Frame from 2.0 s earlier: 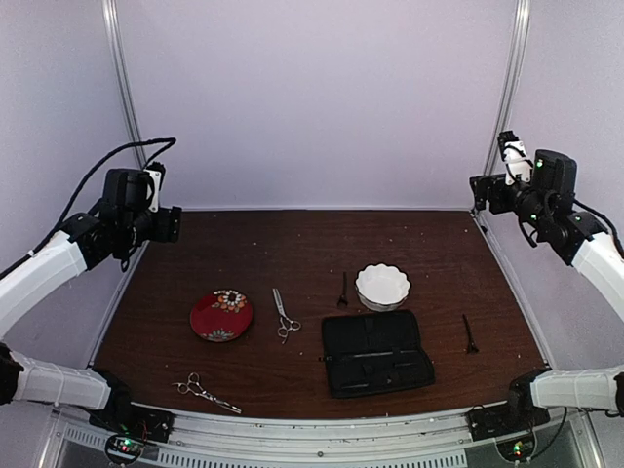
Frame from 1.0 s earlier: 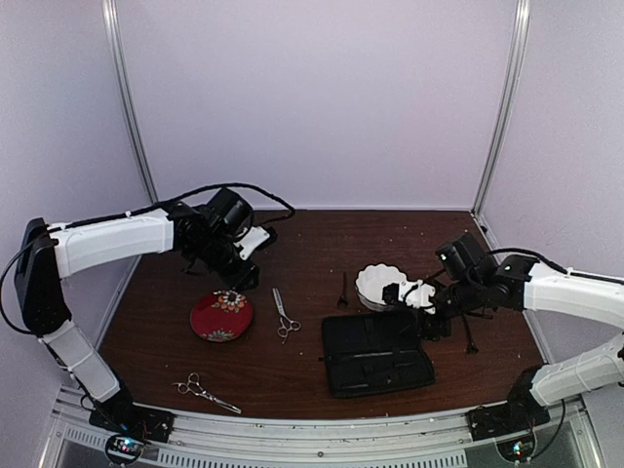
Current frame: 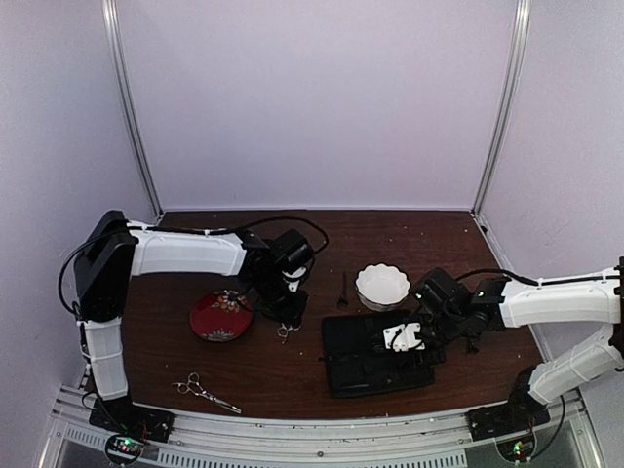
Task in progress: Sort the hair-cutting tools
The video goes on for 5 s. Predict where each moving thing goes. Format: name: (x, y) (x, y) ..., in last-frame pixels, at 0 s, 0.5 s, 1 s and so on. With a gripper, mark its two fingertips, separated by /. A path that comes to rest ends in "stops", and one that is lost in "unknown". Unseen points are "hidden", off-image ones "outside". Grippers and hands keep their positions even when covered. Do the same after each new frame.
silver thinning scissors: (285, 316) (287, 316) (278, 318) (270, 312) (270, 309) (277, 323) (275, 323) (275, 323) (278, 323) (274, 323) (308, 320)
left gripper: (298, 322)/(282, 325) (302, 326)/(286, 325) (284, 330)/(276, 330) (272, 329)/(265, 329) (276, 321)/(266, 324) (290, 317)/(275, 325) (281, 323)/(269, 330) (283, 327)/(270, 331) (282, 327)/(272, 329) (276, 328)/(270, 329) (300, 331)/(296, 334)
right gripper: (417, 356)/(421, 366) (417, 356)/(421, 366) (417, 356)/(421, 366) (420, 349)/(424, 358) (422, 328)/(430, 338) (415, 311)/(428, 319) (414, 311)/(426, 318) (412, 311)/(425, 318) (412, 312)/(425, 319) (414, 311)/(426, 318) (418, 307)/(428, 314)

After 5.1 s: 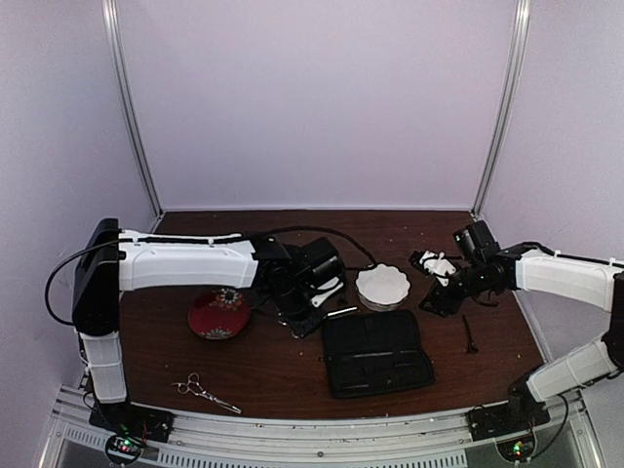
silver thinning scissors: (316, 320) (322, 327) (323, 331) (329, 332) (342, 330) (355, 328) (365, 327) stops
left gripper: (306, 331)/(301, 334) (318, 334)/(314, 336) (320, 335)/(316, 337) (327, 335)/(323, 336) (339, 333)/(335, 335) (351, 331)/(347, 333) (358, 330)/(354, 332) (359, 329)/(353, 334) (359, 328)/(351, 335) (299, 350)/(283, 358) (232, 391)/(213, 398)
right gripper: (419, 306)/(429, 313) (421, 313)/(428, 318) (420, 319)/(426, 324) (419, 322)/(423, 326) (418, 323)/(422, 327) (418, 324)/(422, 328) (419, 322)/(423, 326) (421, 320)/(425, 323) (422, 318)/(426, 322) (420, 314)/(425, 318) (419, 311)/(424, 315)

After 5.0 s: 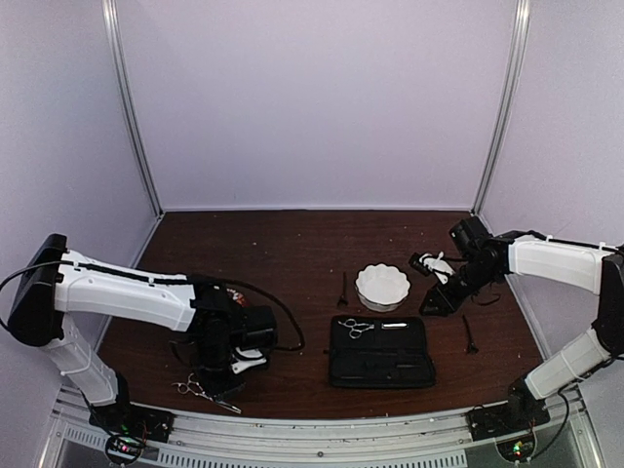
silver hair-cutting scissors: (203, 392) (203, 392) (210, 381) (213, 377) (223, 374) (249, 367) (265, 343) (271, 321) (277, 324) (294, 335) (294, 335)
left gripper: (232, 390)/(213, 398) (236, 400)/(222, 406) (255, 367)/(243, 373) (250, 356)/(236, 365) (243, 367)/(231, 374) (268, 354)/(260, 358) (278, 327)/(272, 329) (279, 309)/(272, 310) (285, 328)/(275, 329) (296, 322)/(285, 323) (267, 273)/(254, 278)
right gripper: (419, 311)/(424, 315) (419, 310)/(424, 314) (420, 310)/(425, 314) (420, 310)/(425, 314) (420, 310)/(425, 314) (420, 310)/(425, 314) (421, 308)/(426, 313) (413, 302)/(420, 307) (394, 293)/(404, 299) (377, 302)/(390, 308) (340, 320)/(355, 328)

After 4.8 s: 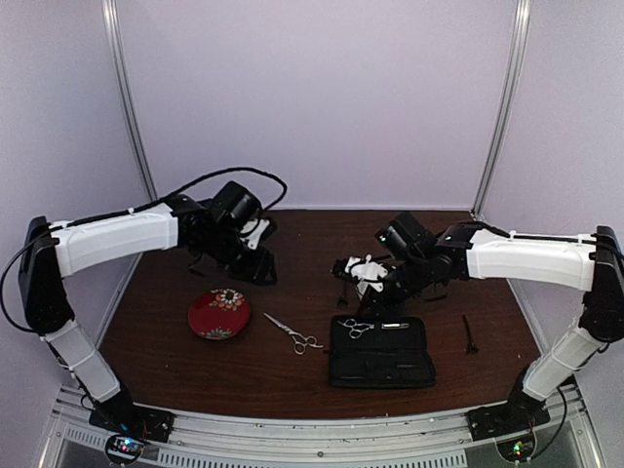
silver hair-cutting scissors: (294, 335) (294, 335) (294, 335) (288, 335) (303, 320) (349, 295) (416, 324) (425, 342) (420, 342) (417, 341) (414, 338)
left gripper: (275, 282)/(261, 285) (249, 254)/(240, 265) (247, 254)/(237, 265) (248, 256)/(239, 268) (249, 256)/(239, 268) (252, 257)/(241, 269) (283, 302)/(272, 307) (309, 328)/(302, 332) (318, 336)/(313, 339) (322, 339)/(318, 342) (323, 341)/(319, 344)
right gripper: (358, 310)/(374, 318) (305, 341)/(315, 349) (294, 346)/(300, 357) (296, 345)/(300, 354) (313, 333)/(317, 340) (368, 314)/(372, 321) (433, 339)/(435, 346) (447, 351)/(448, 358) (442, 351)/(443, 358) (438, 349)/(439, 356) (433, 345)/(434, 352)

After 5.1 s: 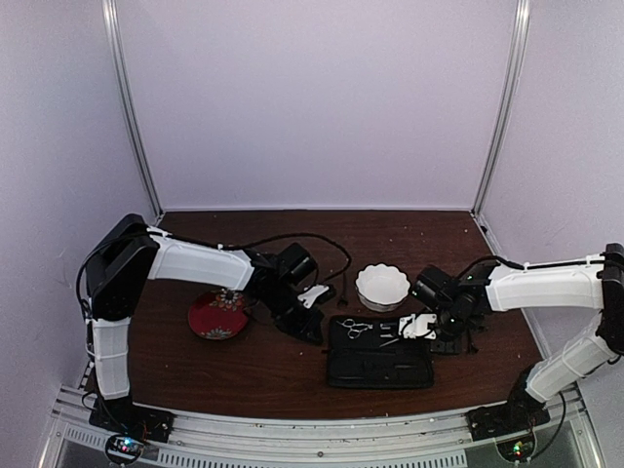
silver hair-cutting scissors: (413, 337) (417, 332) (413, 329) (403, 326) (403, 321) (403, 321) (406, 333) (412, 342) stops
left gripper: (323, 341)/(319, 344) (325, 337)/(320, 340) (338, 305)/(314, 313) (368, 318)/(348, 328) (377, 324)/(354, 335) (373, 322)/(352, 335) (362, 326)/(345, 337) (348, 339)/(332, 348) (335, 346)/(326, 353) stops
right gripper: (433, 344)/(434, 351) (434, 341)/(436, 348) (437, 340)/(440, 347) (431, 337)/(434, 344) (429, 333)/(432, 340) (429, 333)/(432, 340) (430, 342)/(433, 349) (435, 344)/(437, 352) (437, 337)/(443, 346) (436, 333)/(441, 338) (433, 335)/(439, 341)

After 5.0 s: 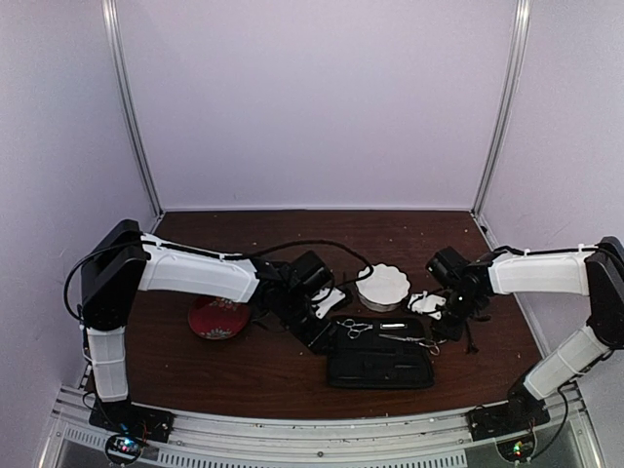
silver hair-cutting scissors: (413, 341) (415, 337) (417, 332) (419, 327) (426, 331) (422, 334) (414, 335) (398, 341) (382, 340) stops
right gripper: (433, 334)/(439, 340) (435, 331)/(441, 337) (438, 324)/(444, 329) (441, 316)/(447, 321) (444, 317)/(451, 321) (438, 320)/(445, 322) (430, 322)/(437, 324) (417, 328)/(424, 330) (404, 326)/(411, 328) (399, 326)/(406, 328) (391, 321)/(408, 327)

